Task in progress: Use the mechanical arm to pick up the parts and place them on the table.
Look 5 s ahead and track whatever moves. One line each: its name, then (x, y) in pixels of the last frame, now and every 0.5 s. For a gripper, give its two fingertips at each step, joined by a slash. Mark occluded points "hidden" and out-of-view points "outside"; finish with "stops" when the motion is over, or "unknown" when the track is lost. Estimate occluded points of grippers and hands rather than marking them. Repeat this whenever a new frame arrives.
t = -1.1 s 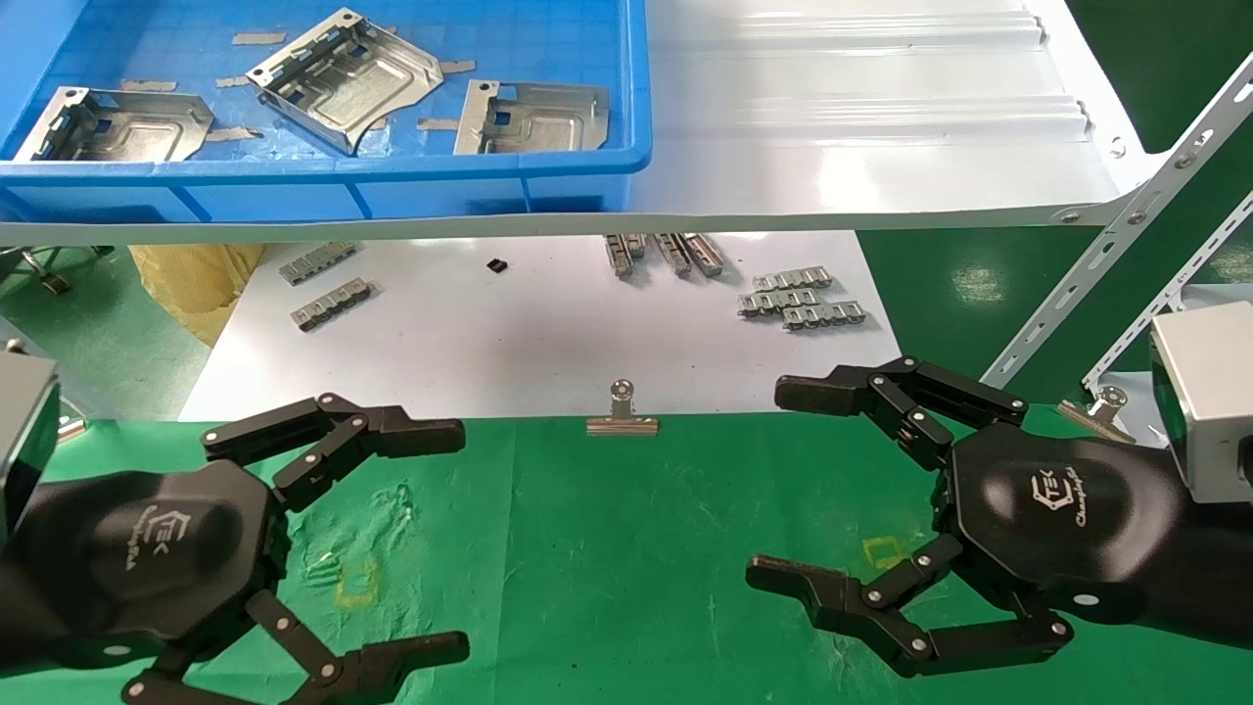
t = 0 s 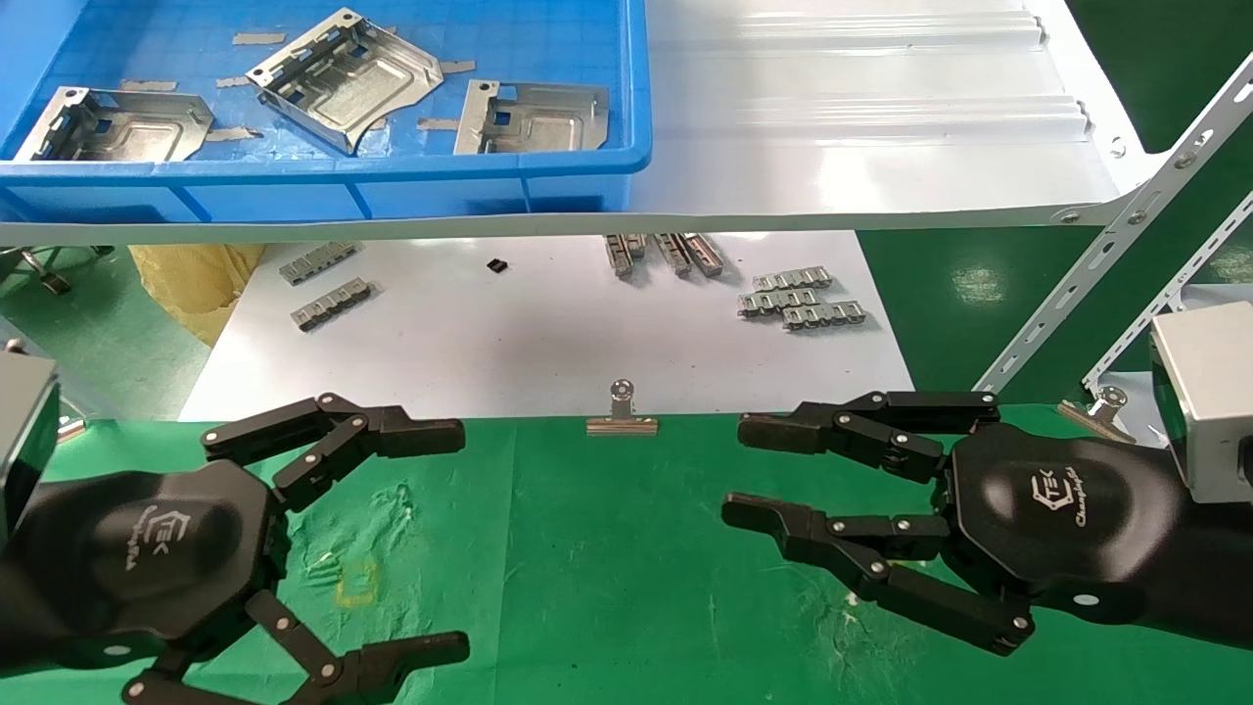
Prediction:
stamped silver metal bracket: (347, 80) (347, 80) (347, 80) (347, 80) (347, 80) (346, 79) (362, 76) (448, 72) (433, 339) (354, 537) (354, 566)
robot's left gripper: (470, 607)/(462, 437) (474, 571)/(464, 404) (474, 94)/outside outside (355, 37)/outside (336, 37)/(291, 4) outside outside (449, 257)/(447, 240) (388, 459)/(389, 445) (383, 506)/(385, 491)
robot's right gripper: (803, 505)/(809, 434) (798, 477)/(800, 456) (798, 470)/(798, 463) (798, 470)/(798, 463) (798, 470)/(798, 463) (798, 470)/(798, 463) (798, 472)/(799, 461) (799, 491)/(803, 444) (812, 526)/(820, 420) (824, 544)/(832, 409) (826, 548)/(834, 408)

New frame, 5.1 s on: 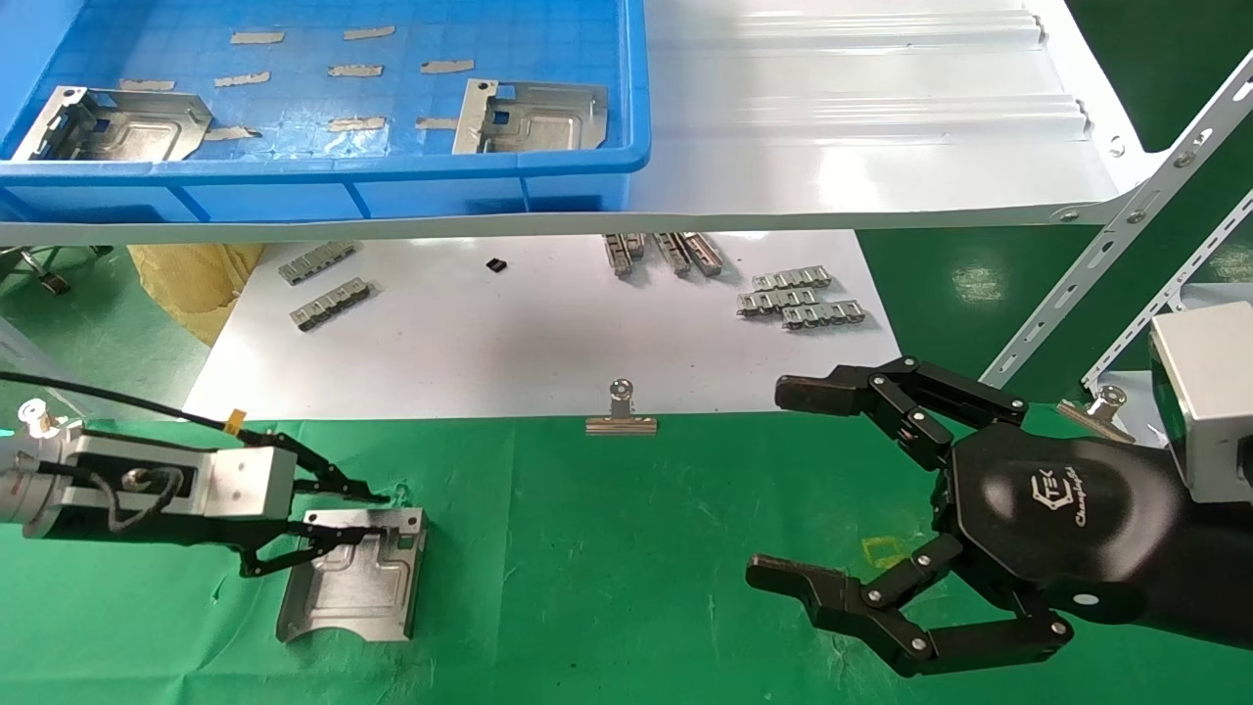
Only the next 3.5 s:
robot's left gripper: (384, 506)/(386, 488) (382, 498)/(378, 456) (398, 506)/(388, 431) (431, 497)/(414, 404) (454, 498)/(435, 391) (466, 542)/(451, 405) (471, 623)/(465, 446) (470, 616)/(464, 442)

